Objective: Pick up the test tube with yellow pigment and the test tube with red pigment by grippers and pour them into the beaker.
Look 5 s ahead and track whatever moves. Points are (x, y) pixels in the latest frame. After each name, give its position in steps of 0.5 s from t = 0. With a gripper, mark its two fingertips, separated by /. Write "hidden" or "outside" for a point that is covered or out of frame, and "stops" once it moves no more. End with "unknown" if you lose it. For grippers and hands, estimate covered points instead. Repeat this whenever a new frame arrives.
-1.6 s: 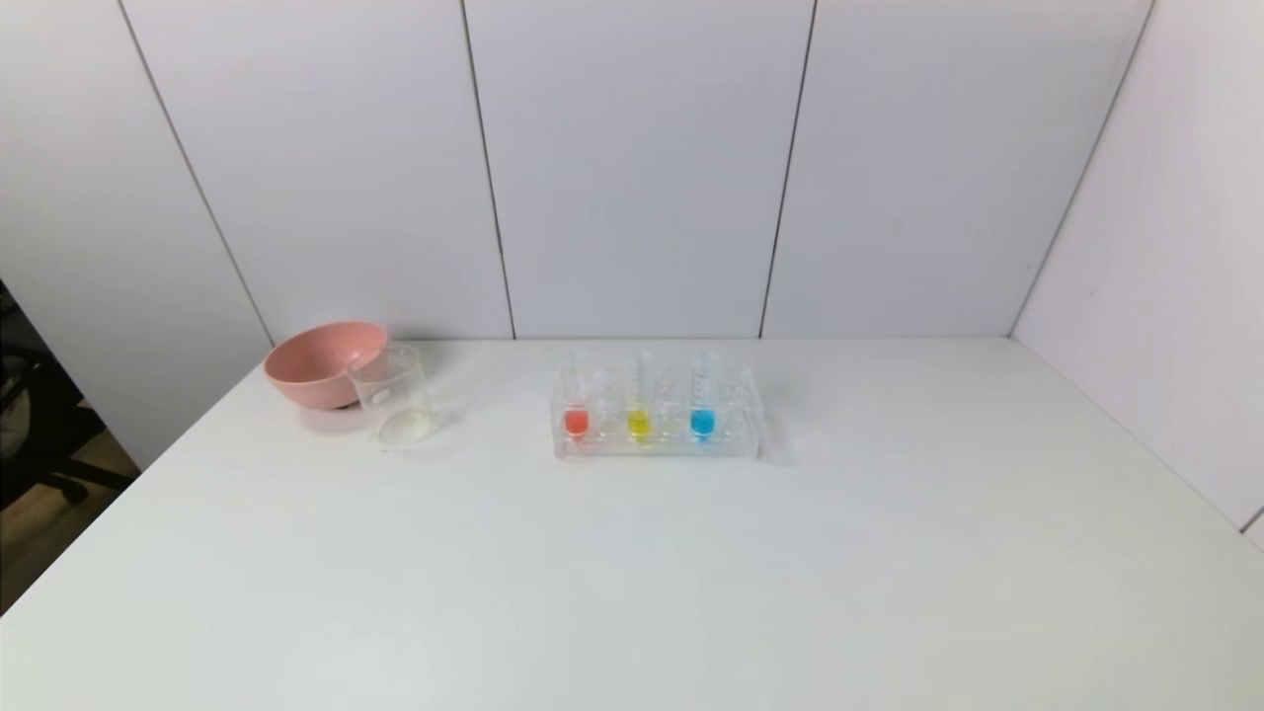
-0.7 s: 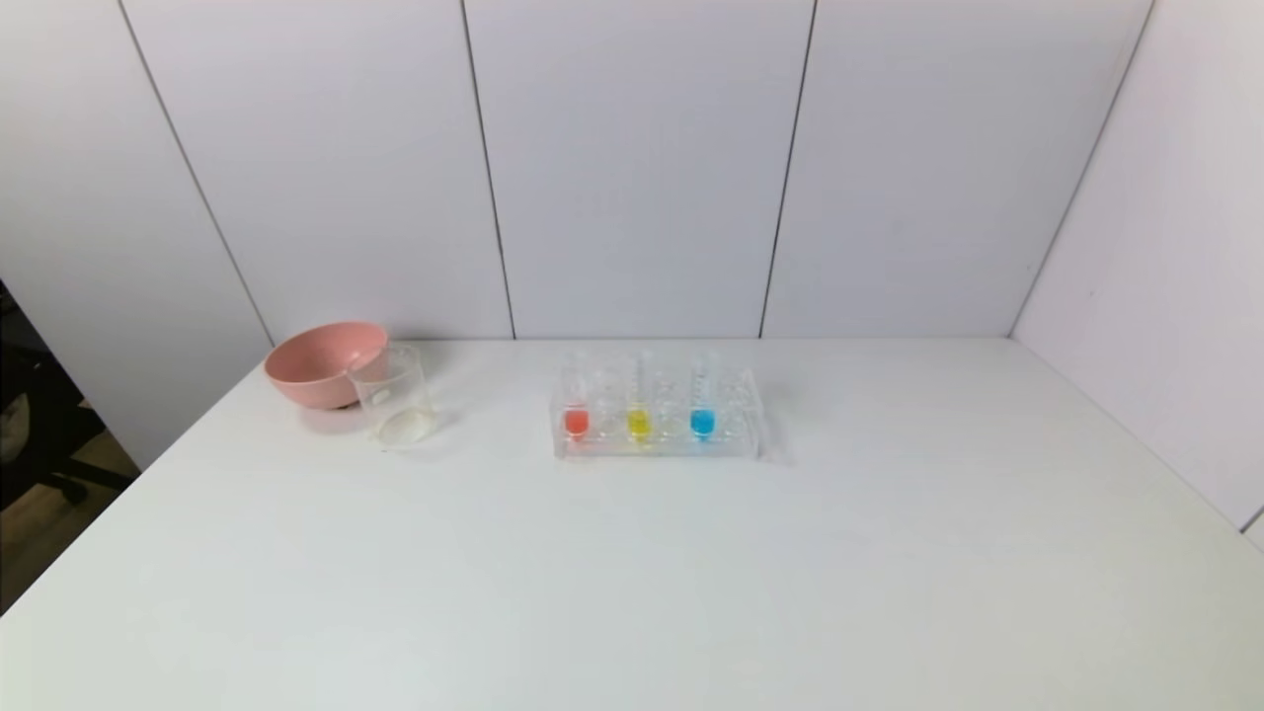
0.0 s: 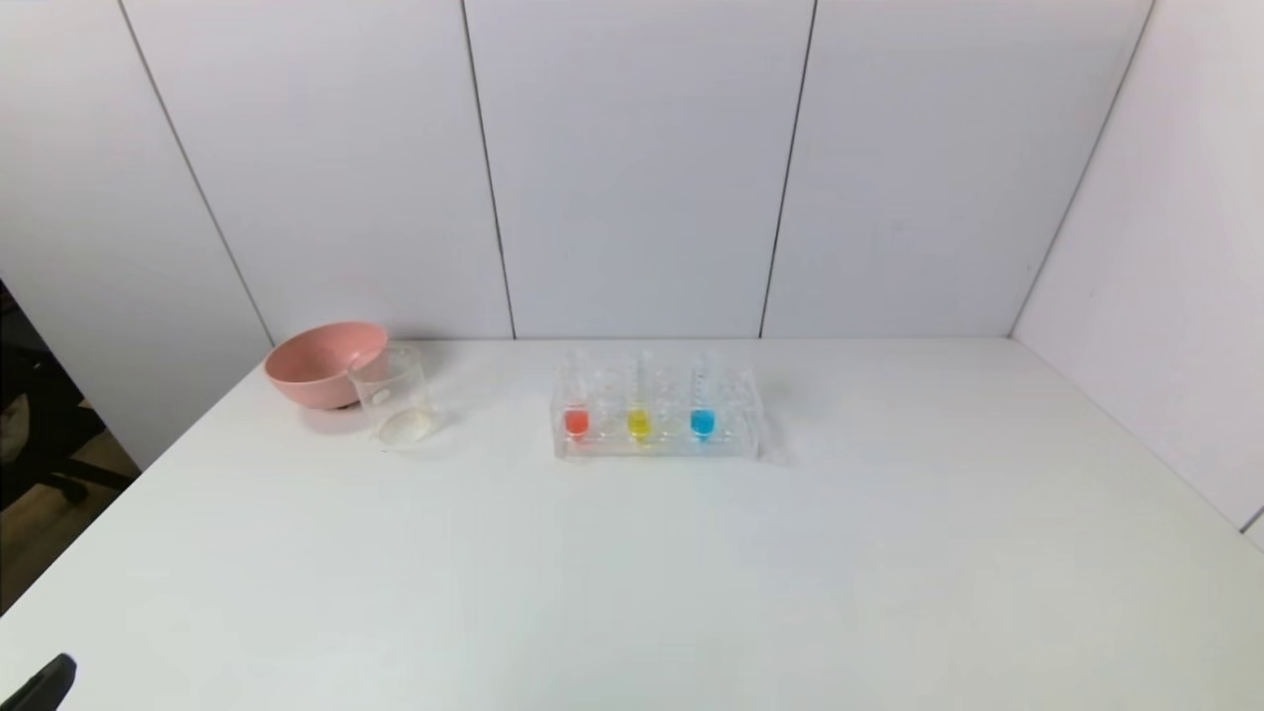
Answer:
robot's left gripper: outside/(68, 643) (237, 445)/(331, 466) (438, 410)/(529, 421) (492, 393)/(581, 392) (518, 382)/(603, 389) (529, 372)/(611, 377) (542, 370)/(604, 373) (566, 367)/(584, 368) (564, 360)/(583, 361) (560, 309)/(580, 310) (556, 284)/(577, 285)

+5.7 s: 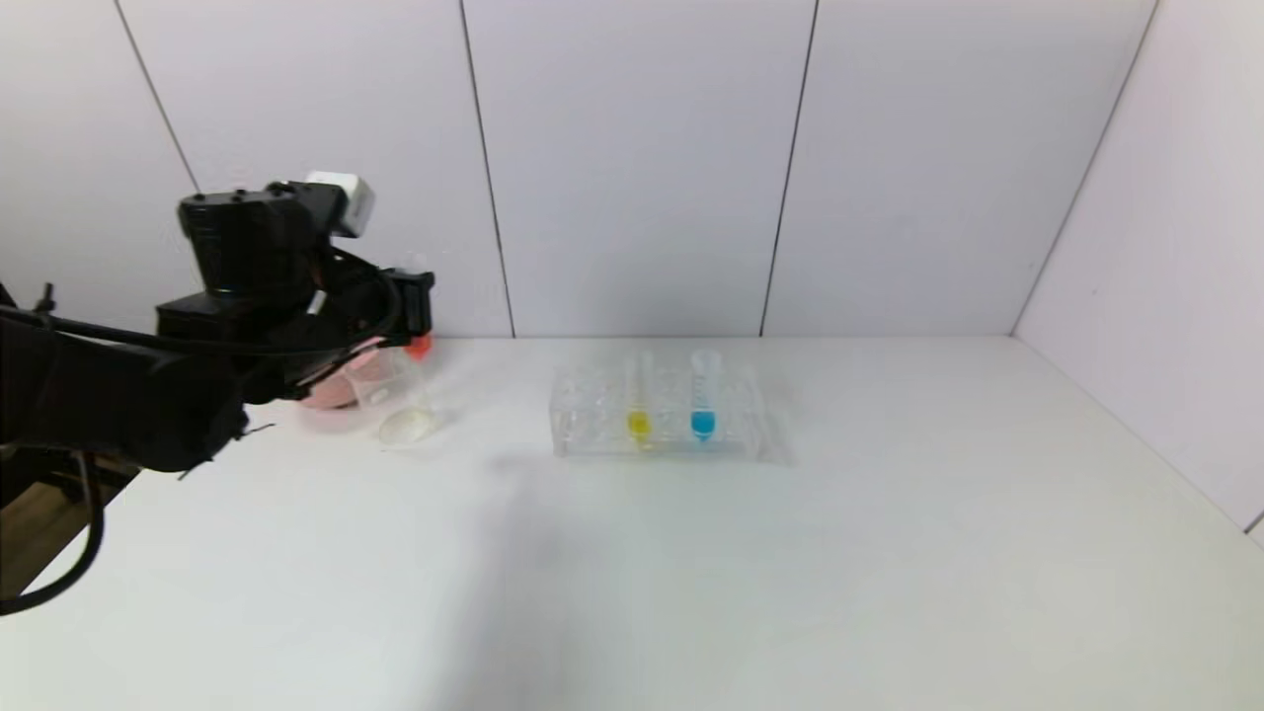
test tube with red pigment: (415, 308) (305, 307) (294, 320) (305, 344) (312, 355) (309, 352) (305, 349) stops
robot's left gripper: (394, 274)/(414, 276) (289, 260)/(303, 262) (299, 281)/(308, 288) (324, 317)/(331, 327) (340, 329)/(346, 342) (329, 329)/(334, 344) stops

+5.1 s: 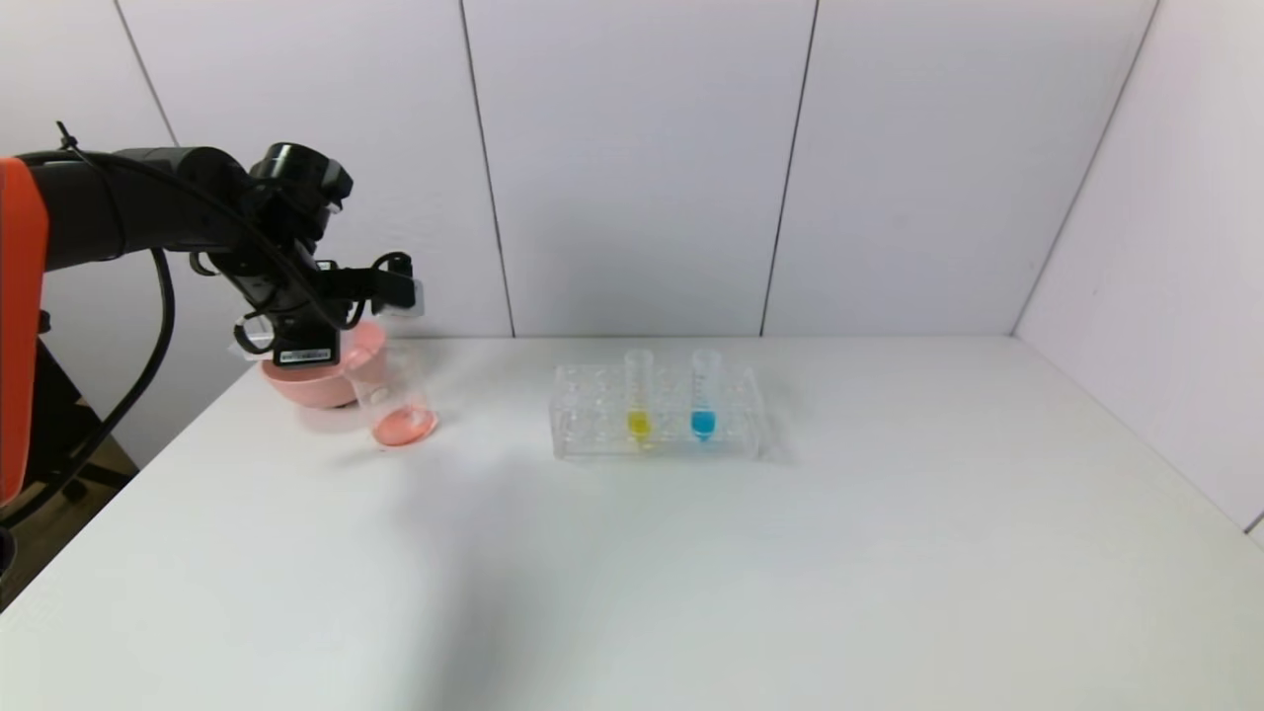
test tube with red pigment: (296, 346) (302, 343) (305, 337) (330, 306) (350, 285) (337, 295) (323, 306) (322, 322) (330, 342) (337, 362) hidden
robot's left gripper: (329, 330)/(329, 348) (335, 329)/(335, 347) (339, 322)/(339, 340) (353, 300)/(361, 314) (331, 200)/(348, 201) (284, 202)/(303, 200) (286, 255)/(303, 253) (300, 292)/(317, 289) (306, 300)/(325, 297) (286, 295)/(346, 286) (286, 284)/(362, 274)

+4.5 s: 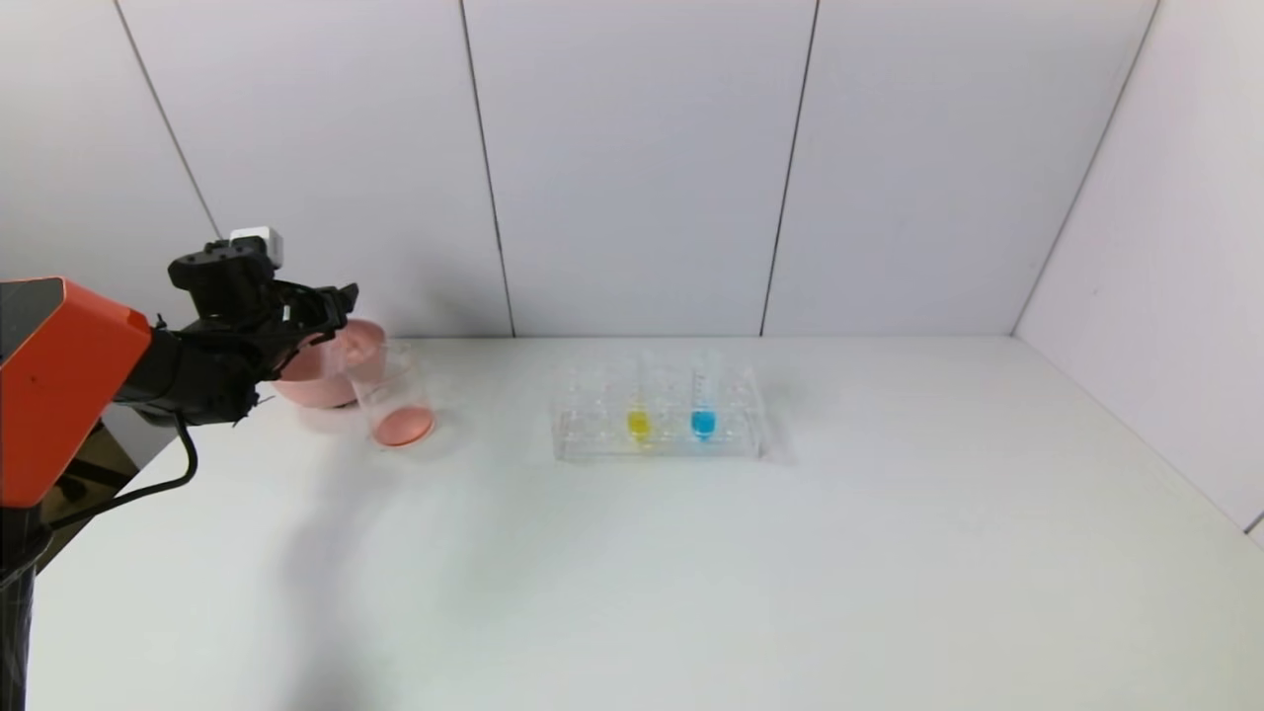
robot's left gripper: (285, 295)/(347, 286) (287, 282)/(364, 272) (380, 280)/(458, 280) (530, 361)/(613, 383) (572, 400)/(671, 419) (587, 387)/(680, 392) (589, 383)/(674, 386) (600, 369)/(682, 372) (613, 368)/(669, 370) (634, 370)/(652, 370) (636, 355)/(655, 356)

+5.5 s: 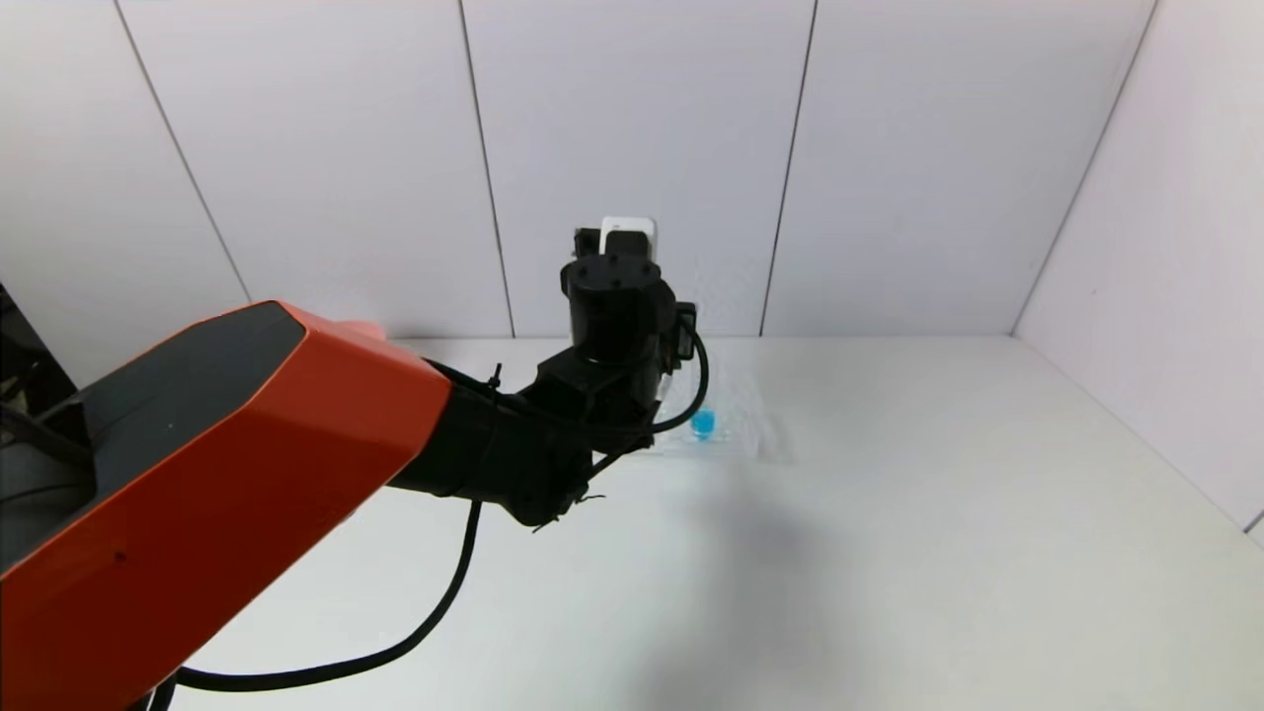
test tube with yellow pigment: hidden hidden (435, 302) (296, 339) (251, 342) (294, 342) (305, 354) (306, 347) (303, 347) stops
robot's left gripper: (635, 289)/(654, 289) (622, 275)/(643, 277) (454, 267)/(471, 270) (268, 306)/(278, 313) (251, 311)/(261, 320) (308, 304)/(316, 314) (326, 329)/(333, 342) (329, 325)/(335, 339) (332, 325)/(337, 340) (327, 332)/(331, 348) (329, 338)/(331, 355)

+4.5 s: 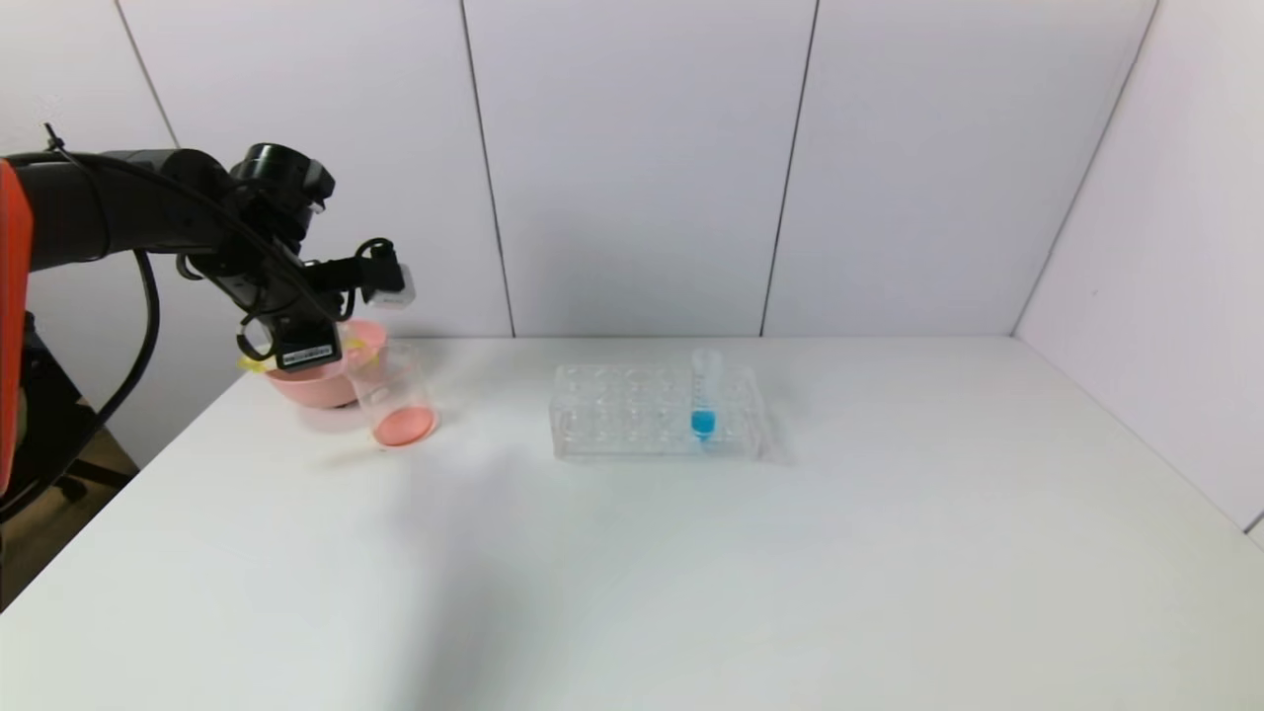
test tube with yellow pigment: (300, 350) (297, 353) (295, 351) (300, 346) (302, 341) (329, 308) (333, 253) (311, 220) (275, 295) (235, 364) (228, 355)
robot's left gripper: (328, 333)/(332, 349) (328, 338)/(330, 355) (332, 339)/(333, 357) (327, 334)/(327, 352) (331, 335)/(330, 354) (349, 303)/(354, 320) (361, 197)/(379, 204) (293, 194)/(314, 192) (246, 269)/(270, 267) (207, 354)/(232, 351) (204, 345)/(227, 341)

